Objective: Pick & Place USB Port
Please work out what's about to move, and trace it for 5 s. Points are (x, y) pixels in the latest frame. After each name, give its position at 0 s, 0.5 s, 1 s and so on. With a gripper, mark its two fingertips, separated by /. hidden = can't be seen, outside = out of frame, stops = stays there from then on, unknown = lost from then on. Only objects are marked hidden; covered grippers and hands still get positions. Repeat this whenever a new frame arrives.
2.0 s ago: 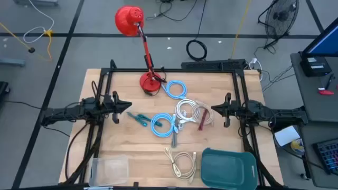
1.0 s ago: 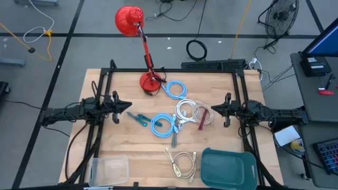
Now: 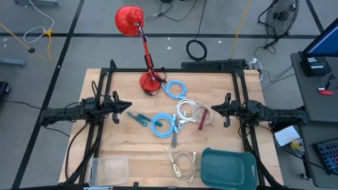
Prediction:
robot's left gripper: (132, 104)/(132, 104) (132, 104)/(132, 104) (132, 104)/(132, 104) (129, 96)/(129, 97) (118, 89)/(118, 90) (122, 88)/(122, 89) (130, 89)/(130, 90) (135, 89)/(135, 90) stops
robot's right gripper: (210, 109)/(210, 109) (211, 109)/(211, 109) (212, 107)/(212, 107) (226, 98)/(226, 98) (228, 87)/(228, 87) (214, 95)/(214, 94) (190, 104)/(192, 98) (182, 117)/(182, 110) (177, 130)/(175, 124) (172, 154)/(169, 148) (172, 123)/(173, 117)

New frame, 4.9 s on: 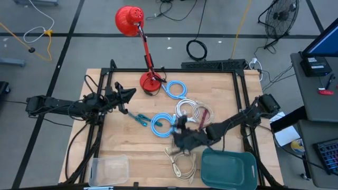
maroon USB hub: (203, 120) (203, 120) (203, 120) hidden hidden (205, 120) (205, 120) (204, 120) (207, 119) (206, 118) (199, 113)
robot's right gripper: (171, 130)/(171, 123) (179, 110)/(181, 104) (191, 107)/(195, 102) (197, 123)/(197, 117) (197, 122)/(198, 116) (203, 115)/(205, 110) (205, 117)/(209, 113) (203, 117)/(207, 114) (200, 117)/(203, 114) (200, 115)/(200, 114) (191, 107)/(192, 106)

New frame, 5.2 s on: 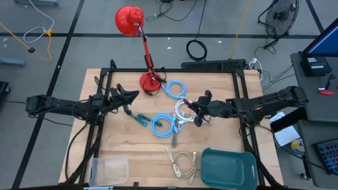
maroon USB hub: (196, 110) (184, 115) (183, 116) (183, 118) (183, 118) (183, 117) (181, 118) (174, 125) (144, 139) (124, 148) (113, 160)
robot's left gripper: (139, 92)/(140, 93) (144, 104)/(144, 105) (175, 111)/(175, 118) (181, 113)/(181, 118) (183, 115)/(182, 120) (184, 116)/(184, 120) (184, 117)/(184, 118) (170, 121)/(170, 121) (143, 143)/(143, 144) (121, 150)/(121, 151) (106, 166)/(106, 167)
robot's right gripper: (187, 106)/(188, 105) (175, 113)/(176, 111) (175, 114)/(175, 113) (176, 116)/(176, 114) (176, 116)/(176, 114) (176, 116)/(176, 114) (176, 118)/(177, 113) (180, 116)/(184, 107) (184, 114)/(188, 106) stops

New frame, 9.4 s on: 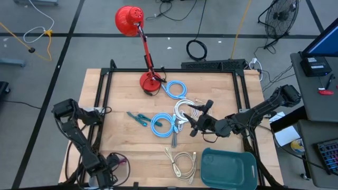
robot's left gripper: (105, 173)/(105, 173) (104, 170)/(104, 170) (105, 163)/(105, 163) (103, 159)/(103, 159) (109, 158)/(109, 158) (126, 141)/(126, 141) (139, 108)/(139, 108) (145, 99)/(145, 99) (146, 107)/(146, 108) (149, 113)/(150, 117) (149, 117)/(150, 121)
robot's right gripper: (184, 113)/(188, 105) (184, 113)/(188, 105) (184, 113)/(188, 105) (184, 113)/(188, 105) (184, 113)/(188, 105) (184, 113)/(188, 105) (185, 116)/(189, 108) (190, 117)/(194, 109) stops

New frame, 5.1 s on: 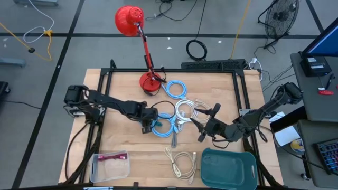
dark green USB hub: (150, 120) (140, 127) (130, 133) (119, 140) (116, 147) (113, 154) (113, 158) stops
teal USB hub: (137, 121) (136, 123) (135, 125) stops
robot's left gripper: (149, 118)/(150, 122) (146, 119)/(146, 119) (131, 116)/(132, 117) (117, 142)/(117, 142) (118, 162)/(118, 163) (109, 165)/(109, 165) (111, 159)/(111, 160) (113, 158)/(113, 158) (114, 160)/(114, 161) stops

